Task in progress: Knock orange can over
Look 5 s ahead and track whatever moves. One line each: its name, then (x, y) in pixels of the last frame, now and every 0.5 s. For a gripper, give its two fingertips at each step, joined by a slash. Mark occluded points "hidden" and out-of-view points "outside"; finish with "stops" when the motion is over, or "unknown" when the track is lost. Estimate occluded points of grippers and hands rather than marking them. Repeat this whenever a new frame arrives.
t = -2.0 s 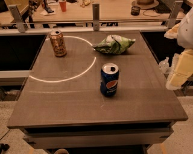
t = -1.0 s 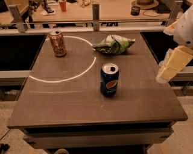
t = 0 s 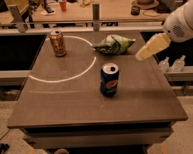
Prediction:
robot gripper: (138, 57)/(164, 28) (129, 49)/(156, 23) (121, 40)/(148, 17) (109, 38)/(134, 13) (98, 36)/(121, 9) (89, 35)/(111, 7) (86, 37)/(107, 9) (83, 39)/(104, 12) (77, 43)/(97, 19) (72, 46)/(89, 25) (65, 49)/(81, 29)

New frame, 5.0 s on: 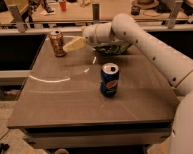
orange soda can: (58, 44) (58, 44) (58, 44) (58, 44) (58, 44) (56, 44) (55, 43) (58, 34) (65, 22) (70, 20) (74, 19)
robot gripper: (65, 49)/(81, 29) (57, 51)/(73, 30) (52, 52)/(67, 32) (48, 53)/(63, 33) (44, 54)/(58, 34) (43, 49)/(53, 36) (43, 45)/(51, 36) (48, 36)/(54, 27) (55, 26)/(60, 16) (61, 27)/(63, 15) (67, 27)/(65, 13)

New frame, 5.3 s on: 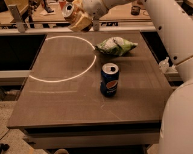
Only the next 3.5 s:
orange soda can: (77, 17) (74, 21) (71, 28) (69, 31) (62, 37) (60, 48) (63, 56) (66, 60)
robot gripper: (70, 28)/(67, 13) (71, 34)/(63, 18) (74, 42)/(59, 26) (73, 44)/(57, 29) (67, 50)/(51, 35) (65, 60)/(48, 48) (67, 67)/(51, 55) (69, 70)/(54, 59)

